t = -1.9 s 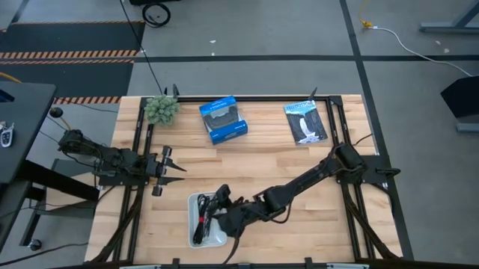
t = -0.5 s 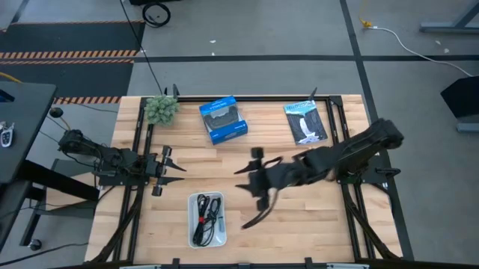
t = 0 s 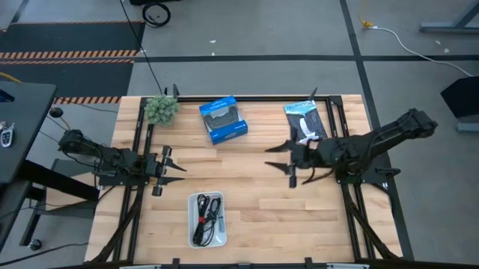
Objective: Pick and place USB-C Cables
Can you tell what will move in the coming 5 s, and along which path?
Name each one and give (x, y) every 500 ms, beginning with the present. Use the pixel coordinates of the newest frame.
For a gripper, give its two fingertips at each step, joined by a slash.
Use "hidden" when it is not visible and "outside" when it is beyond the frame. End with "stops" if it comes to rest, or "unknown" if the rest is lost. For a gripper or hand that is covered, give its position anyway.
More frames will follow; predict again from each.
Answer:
right gripper: (264, 151)/(264, 162) (279, 144)/(279, 155) (285, 146)/(285, 155) (287, 146)/(287, 154) (289, 146)/(289, 153) (290, 145)/(291, 152) (290, 144)/(291, 151) (292, 144)/(294, 150) (300, 141)/(301, 149) (307, 138)/(307, 147) (308, 136)/(308, 145)

